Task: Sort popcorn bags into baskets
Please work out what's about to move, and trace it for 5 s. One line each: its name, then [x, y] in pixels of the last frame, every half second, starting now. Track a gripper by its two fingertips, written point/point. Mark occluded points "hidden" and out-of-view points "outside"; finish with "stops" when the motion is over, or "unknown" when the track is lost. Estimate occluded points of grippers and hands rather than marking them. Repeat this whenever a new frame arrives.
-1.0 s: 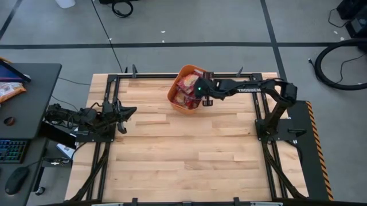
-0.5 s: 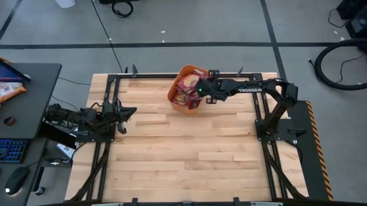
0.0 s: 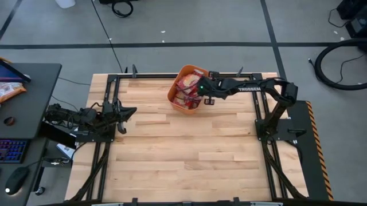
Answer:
robot's right gripper: [206, 89]/[207, 85] [196, 93]/[196, 89] [202, 93]/[202, 89] [200, 91]/[201, 87] [201, 93]/[202, 89] [210, 98]/[211, 95] [210, 104]/[211, 101] [214, 109]/[215, 106] [219, 113]/[219, 110] [220, 107]/[220, 104] [221, 102]/[222, 100]

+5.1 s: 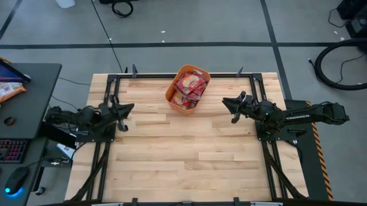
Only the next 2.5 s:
robot's left gripper: [133, 104]/[133, 105] [140, 110]/[140, 110] [142, 112]/[142, 113] stops

